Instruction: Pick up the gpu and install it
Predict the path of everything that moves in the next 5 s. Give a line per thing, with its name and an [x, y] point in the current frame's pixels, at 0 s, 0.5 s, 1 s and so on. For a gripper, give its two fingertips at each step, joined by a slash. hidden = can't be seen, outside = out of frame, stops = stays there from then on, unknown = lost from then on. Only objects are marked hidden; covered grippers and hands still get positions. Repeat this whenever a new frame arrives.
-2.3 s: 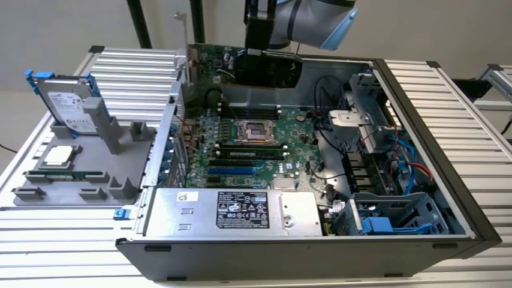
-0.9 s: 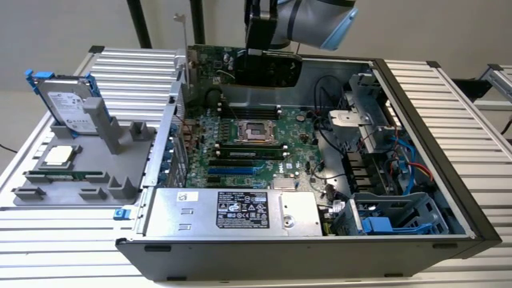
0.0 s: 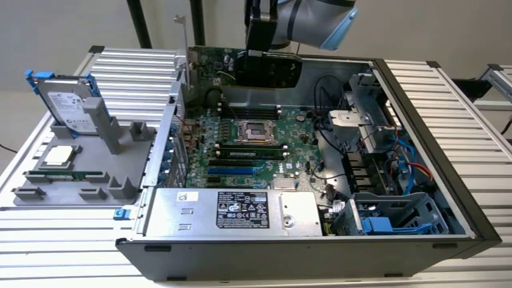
graphics card with black cooler: [243, 66] [244, 69] [245, 73] [246, 78] [246, 78] [246, 79] [246, 80] [247, 81] stops
gripper: [251, 65]/[251, 65] [251, 68]/[251, 68] [252, 72]/[252, 72] [254, 76]/[254, 76] [254, 77]/[254, 77] [254, 77]/[254, 77] [254, 79]/[254, 79] [254, 81]/[254, 81] stops

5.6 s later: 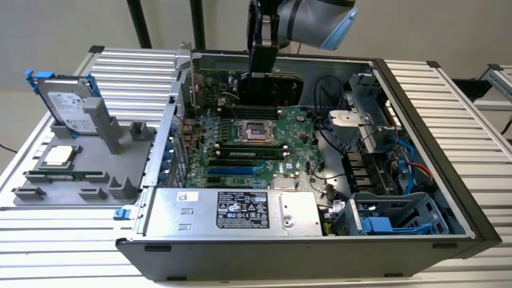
graphics card with black cooler: [247, 87] [247, 89] [247, 90] [247, 92] [247, 93] [247, 95] stops
gripper: [254, 86]/[254, 86] [254, 87]/[254, 87] [254, 89]/[254, 89] [254, 90]/[254, 90] [254, 92]/[254, 92] [254, 93]/[254, 93] stops

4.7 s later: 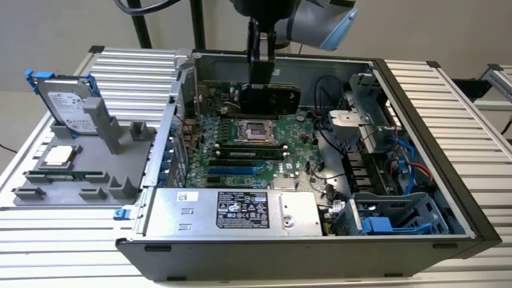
gripper: [254, 96]/[254, 96] [255, 97]/[255, 97] [256, 98]/[256, 98] [256, 98]/[256, 98] [256, 100]/[256, 100] [256, 102]/[256, 102] [256, 103]/[256, 103] stops

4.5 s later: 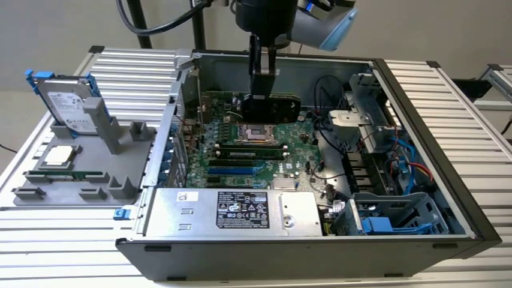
graphics card with black cooler: [250, 107] [249, 108] [249, 109] [249, 110] [249, 112] [249, 112] [249, 113] [249, 115] [249, 116] stops
gripper: [256, 105]/[256, 105] [256, 106]/[256, 106] [255, 107]/[255, 107] [255, 109]/[255, 109] [255, 110]/[255, 110] [255, 110]/[255, 110] [255, 111]/[255, 111] [255, 113]/[255, 113] [255, 114]/[255, 114] stops

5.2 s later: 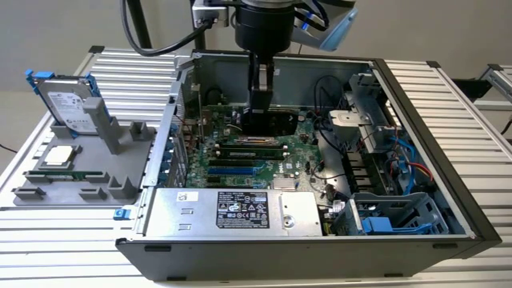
graphics card with black cooler: [248, 120] [248, 122] [248, 122] [248, 122] [248, 123] [248, 124] [248, 126] [247, 128] [246, 129] stops
gripper: [255, 118]/[255, 118] [255, 120]/[255, 120] [255, 120]/[255, 120] [255, 120]/[255, 120] [254, 121]/[254, 121] [254, 122]/[254, 122] [254, 124]/[254, 124] [254, 126]/[254, 126] stops

